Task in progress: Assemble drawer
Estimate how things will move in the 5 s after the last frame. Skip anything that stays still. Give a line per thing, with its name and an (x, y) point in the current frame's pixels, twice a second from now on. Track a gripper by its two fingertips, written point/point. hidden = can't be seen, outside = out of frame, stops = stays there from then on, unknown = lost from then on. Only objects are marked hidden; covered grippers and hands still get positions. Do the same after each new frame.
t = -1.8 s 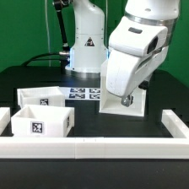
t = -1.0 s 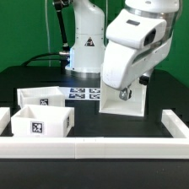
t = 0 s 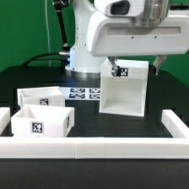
white drawer housing: (124, 87) (124, 87) (124, 87) (124, 87) (124, 87) (123, 87) (122, 87) (123, 89) (129, 97) (130, 105) (130, 107)
gripper: (119, 74)/(149, 73) (119, 65)/(148, 64) (121, 59)/(150, 60) (129, 61)/(156, 62) (132, 70)/(158, 71) (137, 70)/(151, 71) (144, 71)/(145, 71) (144, 71)/(145, 71) (152, 77)/(154, 77) (154, 84)/(155, 84) (155, 87)/(157, 87)

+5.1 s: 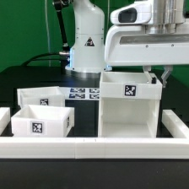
white drawer housing: (130, 107) (132, 105) (136, 103) (138, 103) (147, 104) (153, 107) (158, 110) stops
gripper: (156, 87)/(158, 87) (155, 87)/(157, 87) (157, 87)/(158, 88) (153, 88)/(154, 88) (153, 88)/(154, 89) (159, 92)/(159, 93) (163, 97)/(164, 97) (159, 95)/(167, 100) (139, 77)/(164, 82) (133, 77)/(163, 80) (117, 81)/(154, 78)

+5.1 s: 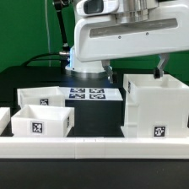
white drawer with knob: (43, 122) (43, 122) (43, 122) (43, 122) (43, 122) (43, 122) (43, 122) (46, 122) (48, 121) (49, 120) (55, 122)
gripper: (117, 82)/(153, 78) (80, 79)/(114, 75) (59, 98)/(91, 96) (54, 102)/(86, 100) (52, 117)/(83, 116) (51, 125)/(82, 124) (58, 125)/(77, 125) (69, 125)/(71, 125) (69, 124)/(71, 124) (69, 120)/(71, 120) (68, 120)/(70, 120)

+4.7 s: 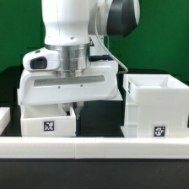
white drawer with knob: (49, 120) (59, 123) (69, 125) (78, 125) (84, 126) (91, 125) (101, 126) (106, 127) (105, 127) (102, 126) (108, 126)
gripper: (69, 120)/(71, 120) (72, 120)/(74, 120) (72, 121)/(73, 120) (74, 121)/(74, 120) (76, 121)/(76, 120) (85, 121)/(85, 120) (90, 123)/(90, 122) (94, 124)/(94, 123) (94, 124)/(94, 123) (92, 122)/(92, 121) (96, 122)/(96, 121)

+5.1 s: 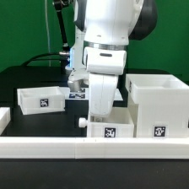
white drawer with knob: (109, 126) (109, 127) (112, 127) (113, 127) (114, 127) (115, 127) (116, 127) (116, 127) (116, 127) stops
gripper: (97, 122)/(97, 121) (97, 123)/(97, 122) (98, 123)/(98, 122) (99, 123)/(99, 123) (98, 123)/(98, 123) (98, 124)/(98, 123) (100, 124)/(99, 123) (104, 124)/(104, 123) (104, 124)/(104, 123) (106, 125)/(105, 117) (98, 111)/(98, 102)

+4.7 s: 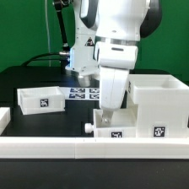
white drawer housing: (158, 111) (158, 111) (158, 111) (158, 111) (158, 111) (158, 111) (159, 111) (159, 111) (159, 111) (162, 110) (164, 109)
white drawer with knob: (115, 128) (115, 128) (115, 128) (115, 128) (115, 128) (116, 128) (119, 128) (124, 128) (138, 128) (146, 127) (148, 125)
gripper: (106, 122)/(106, 113) (84, 107)/(86, 98) (70, 112)/(71, 101) (63, 121)/(65, 110) (60, 121)/(61, 116) (76, 127)/(77, 120) (90, 132)/(90, 124) (97, 135)/(96, 126) (110, 137)/(105, 128) (119, 137)/(114, 127) (122, 137)/(117, 124)

